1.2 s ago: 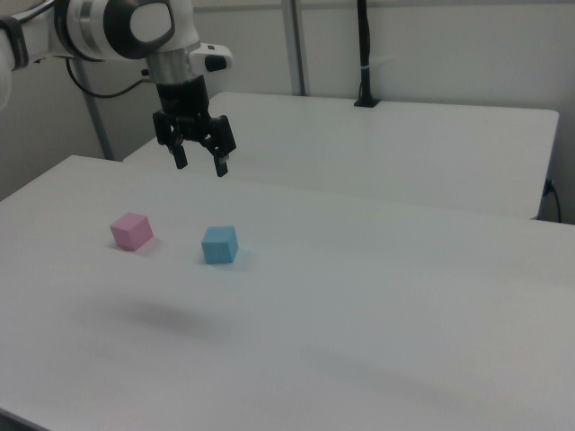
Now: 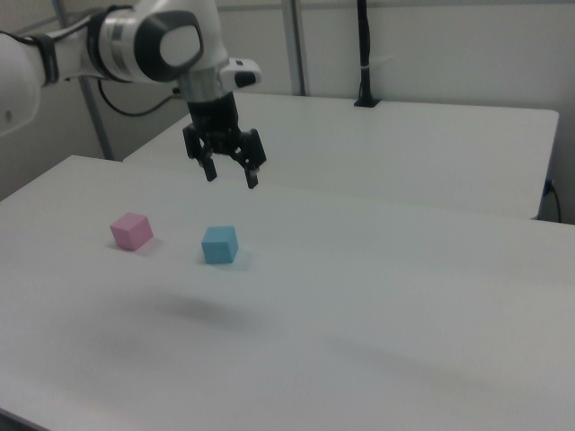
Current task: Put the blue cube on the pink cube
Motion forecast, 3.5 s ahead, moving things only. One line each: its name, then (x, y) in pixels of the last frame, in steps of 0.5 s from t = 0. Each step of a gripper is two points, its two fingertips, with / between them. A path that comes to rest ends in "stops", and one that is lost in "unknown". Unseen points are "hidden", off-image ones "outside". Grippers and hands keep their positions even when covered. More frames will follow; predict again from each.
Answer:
blue cube: (220, 245) (220, 245) (218, 243) (216, 240) (183, 229) (146, 218) (119, 209) (119, 209)
robot gripper: (212, 180)/(252, 187) (199, 217)/(239, 221) (197, 231)/(231, 237) (202, 232)/(228, 243) (170, 222)/(194, 235) (133, 211)/(156, 224) (111, 196)/(136, 208) (127, 171)/(161, 177)

